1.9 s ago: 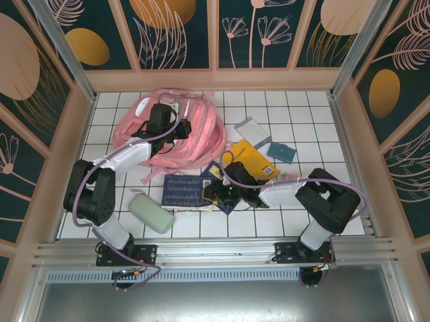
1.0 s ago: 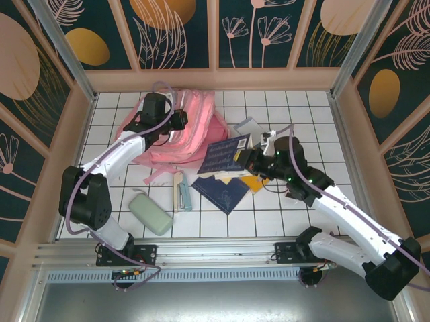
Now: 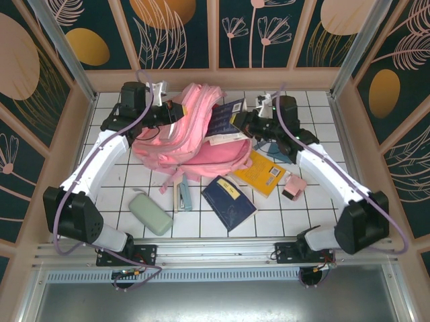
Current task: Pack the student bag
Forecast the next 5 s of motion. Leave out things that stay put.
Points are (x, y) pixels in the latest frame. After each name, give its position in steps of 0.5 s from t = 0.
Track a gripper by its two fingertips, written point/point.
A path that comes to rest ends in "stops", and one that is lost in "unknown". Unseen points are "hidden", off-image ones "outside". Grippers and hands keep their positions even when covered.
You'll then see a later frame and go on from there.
navy notebook with yellow label: (229, 203) (230, 204) (230, 204) (230, 204) (230, 204) (228, 204) (222, 204) (220, 204) (213, 202) (216, 195) (228, 187)
robot's left gripper: (183, 110)/(184, 110) (182, 105)/(182, 105) (172, 103)/(172, 103) (172, 107)/(173, 107) (176, 115)/(176, 115) stops
robot's right gripper: (231, 121)/(232, 122) (191, 122)/(193, 124) (189, 115)/(202, 126) (226, 130)/(239, 137) (241, 197)/(259, 200) (238, 204)/(255, 207) (232, 209)/(241, 212) (223, 202)/(231, 206) (213, 203)/(218, 206) (216, 197)/(216, 197) (231, 185)/(232, 185)

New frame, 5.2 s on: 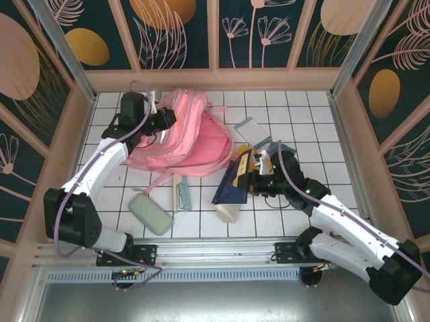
pink backpack: (181, 136) (180, 136) (181, 136) (183, 136) (185, 134) (186, 134) (185, 133) (181, 131) (176, 130) (170, 131) (164, 135)
navy notebook with yellow label: (232, 185) (229, 153) (215, 140) hidden hidden hidden hidden hidden hidden hidden hidden
robot's left gripper: (174, 116)/(175, 116) (176, 114)/(177, 114) (177, 110)/(177, 110) (176, 107)/(176, 107) (176, 106)/(176, 105) (175, 104)/(175, 104) (174, 104)/(175, 104) (172, 104)/(172, 104) (158, 103)/(158, 103) (167, 110)/(167, 109) (175, 108)/(185, 105)
robot's right gripper: (234, 183)/(235, 183) (228, 145)/(228, 146) (210, 134)/(210, 134) (205, 136)/(205, 136) (186, 127)/(186, 128) (168, 132)/(171, 134) (182, 126)/(193, 133) (208, 130)/(222, 136) (248, 161)/(264, 169) (258, 179)/(275, 190) (264, 176)/(280, 188)

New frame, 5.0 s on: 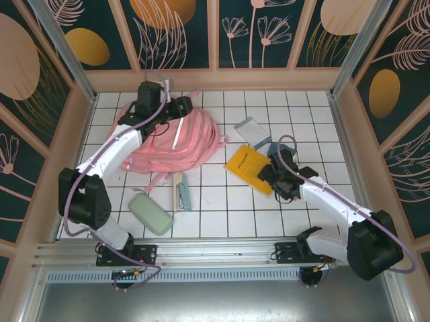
yellow book: (254, 170) (254, 170) (254, 170) (254, 170) (255, 170) (257, 170) (252, 168) (246, 164) (241, 162) (241, 166) (240, 168)
robot's left gripper: (179, 106)/(190, 103) (222, 140)/(234, 139) (224, 150)/(236, 150) (227, 157)/(239, 157) (234, 160)/(238, 159) (237, 159)/(241, 157) (238, 160)/(239, 159) (232, 152)/(233, 153) (224, 147)/(225, 148) (223, 152)/(224, 152) (223, 155)/(224, 156)
robot's right gripper: (265, 176)/(280, 188) (263, 165)/(277, 177) (267, 172)/(282, 184) (261, 184)/(276, 196) (263, 186)/(274, 195) (263, 186)/(274, 195) (263, 186)/(274, 195) (253, 175)/(269, 183) (249, 150)/(266, 153) (256, 151)/(272, 155) (245, 161)/(256, 162)

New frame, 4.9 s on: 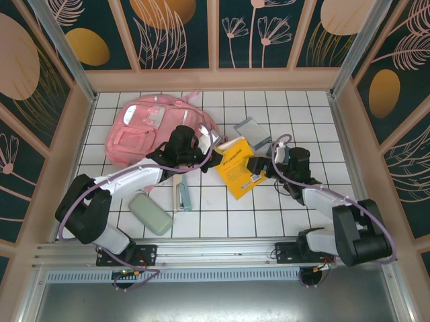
yellow book: (241, 168) (240, 171) (239, 167) (240, 155) (239, 147) (239, 145) (241, 147) (256, 150) (256, 156) (255, 162) (255, 163)
robot's left gripper: (223, 154)/(224, 155) (223, 156)/(224, 157) (208, 136)/(221, 146) (203, 135)/(217, 139) (218, 134)/(221, 135) (219, 133)/(219, 133) (218, 132)/(217, 132) (189, 103)/(209, 101) (184, 133)/(202, 136) (190, 133)/(197, 135) (191, 133)/(191, 133)
robot's right gripper: (246, 161)/(258, 162) (244, 166)/(253, 164) (242, 165)/(243, 164) (249, 151)/(250, 151) (249, 143)/(249, 143) (249, 140)/(249, 140) (238, 139)/(238, 139) (258, 145)/(260, 146) (258, 154)/(260, 155) stops

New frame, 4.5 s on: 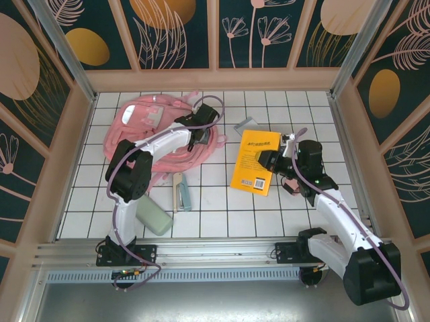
pink backpack: (161, 133) (160, 133) (160, 133) (159, 133) (159, 133) (159, 133) (164, 132) (171, 131) (172, 132) (179, 134) (183, 131)
yellow book: (255, 162) (255, 163) (254, 163) (254, 164) (253, 165) (253, 165) (248, 157) (228, 143) (197, 138) (186, 123) hidden
robot's left gripper: (190, 133)/(197, 135) (191, 133)/(191, 133) (179, 125)/(191, 126) (181, 127)/(193, 128) (181, 134)/(193, 135) (186, 136)/(190, 136) (181, 123)/(181, 123) (170, 109)/(171, 109) (168, 109)/(169, 109) (173, 107)/(174, 107) (176, 105)/(177, 105)
robot's right gripper: (257, 155)/(258, 156) (256, 155)/(258, 156) (256, 156)/(258, 157) (255, 157)/(257, 158) (254, 157)/(256, 158) (254, 158)/(256, 159) (250, 152)/(252, 153) (230, 125)/(231, 127) (198, 130)/(200, 133) (186, 114)/(187, 117) (169, 117)/(171, 119)

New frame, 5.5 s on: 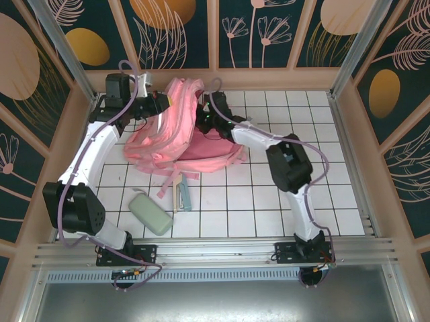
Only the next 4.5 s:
pink backpack: (181, 130) (179, 130) (177, 130) (175, 129) (175, 131) (175, 132) (173, 132) (169, 133) (166, 133) (163, 133)
grey and white calculator: (253, 133) (252, 133) (252, 134) (251, 134) (245, 135) (245, 135) (240, 138) (231, 142) (227, 144) (222, 146)
robot's left gripper: (169, 101)/(169, 101) (164, 100)/(165, 100) (161, 104)/(162, 103) (169, 109)/(170, 109) (176, 113)/(176, 113) (176, 114)/(176, 113) (178, 115)/(178, 115) (178, 115)/(178, 115) stops
robot's right gripper: (179, 111)/(192, 122) (225, 110)/(237, 119) (254, 117)/(269, 125) (248, 129)/(261, 136) (252, 126)/(265, 134) (250, 120)/(263, 127) (247, 126)/(255, 131) (237, 132)/(243, 137) (232, 142)/(239, 147) (229, 151)/(238, 157)

